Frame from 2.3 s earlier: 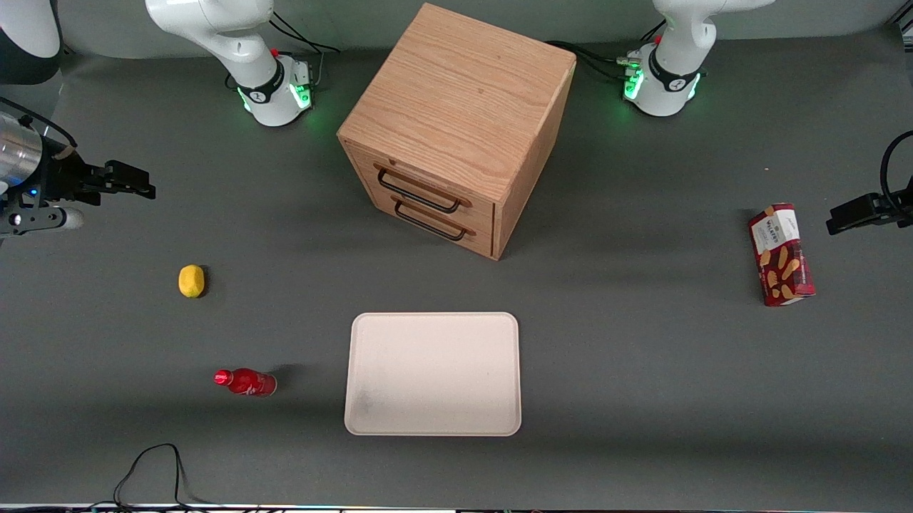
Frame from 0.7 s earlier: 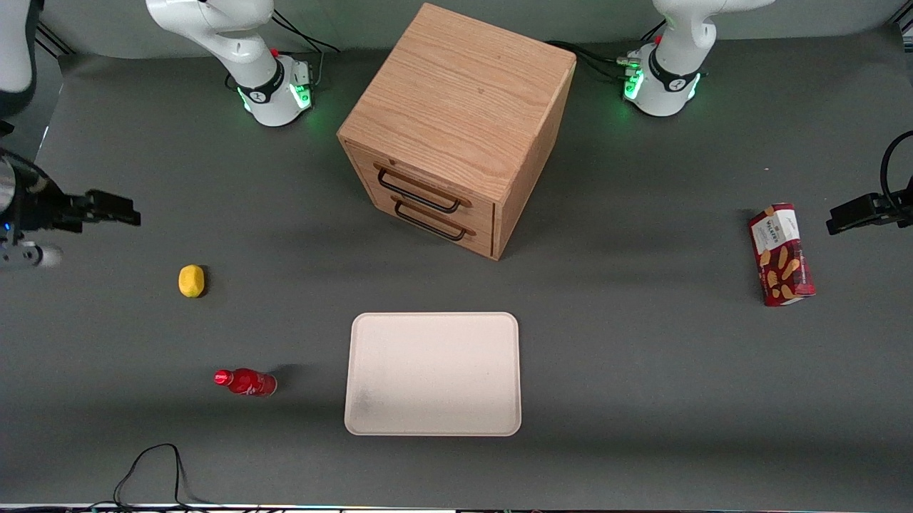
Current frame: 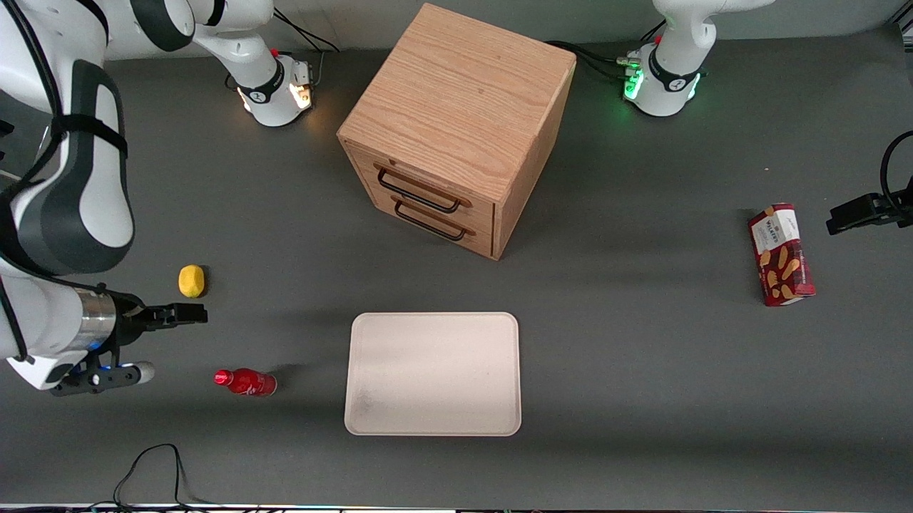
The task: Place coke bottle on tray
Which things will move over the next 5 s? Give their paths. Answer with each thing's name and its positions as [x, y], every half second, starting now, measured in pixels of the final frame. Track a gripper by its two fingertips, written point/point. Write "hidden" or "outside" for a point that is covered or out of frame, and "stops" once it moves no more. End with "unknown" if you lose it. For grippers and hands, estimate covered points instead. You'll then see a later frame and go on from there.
red coke bottle: [247, 382] [247, 382] [247, 382] [247, 382] [247, 382] [247, 382] [247, 382] [247, 373] [206, 335] [198, 316] [235, 323]
gripper: [157, 324]/[205, 317] [174, 353]/[220, 347] [201, 370]/[244, 363] [203, 383]/[245, 376] [204, 383]/[246, 376] [215, 381]/[242, 376] [221, 380]/[236, 377] [221, 370]/[235, 368] [179, 337]/[196, 334] [137, 305]/[155, 302] [180, 311]/[197, 309]

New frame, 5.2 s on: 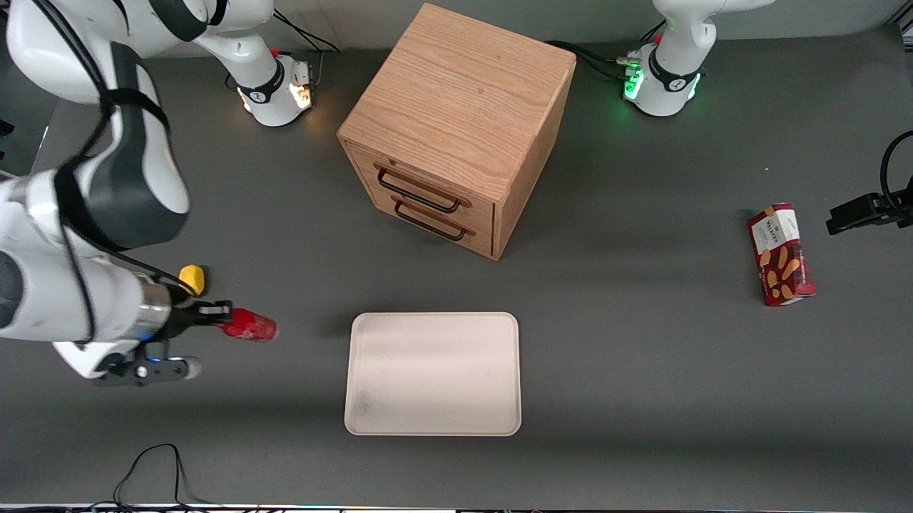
red coke bottle: [247, 325] [312, 357] [357, 384] [353, 392] stops
gripper: [214, 320]/[231, 318] [301, 349]/[316, 351] [334, 374]/[347, 378] [328, 380]/[341, 384] [328, 383]/[342, 387] [311, 384]/[348, 394] [309, 383]/[350, 394] [300, 365]/[342, 376] [266, 317]/[314, 325] [169, 269]/[220, 269] [108, 212]/[158, 208]

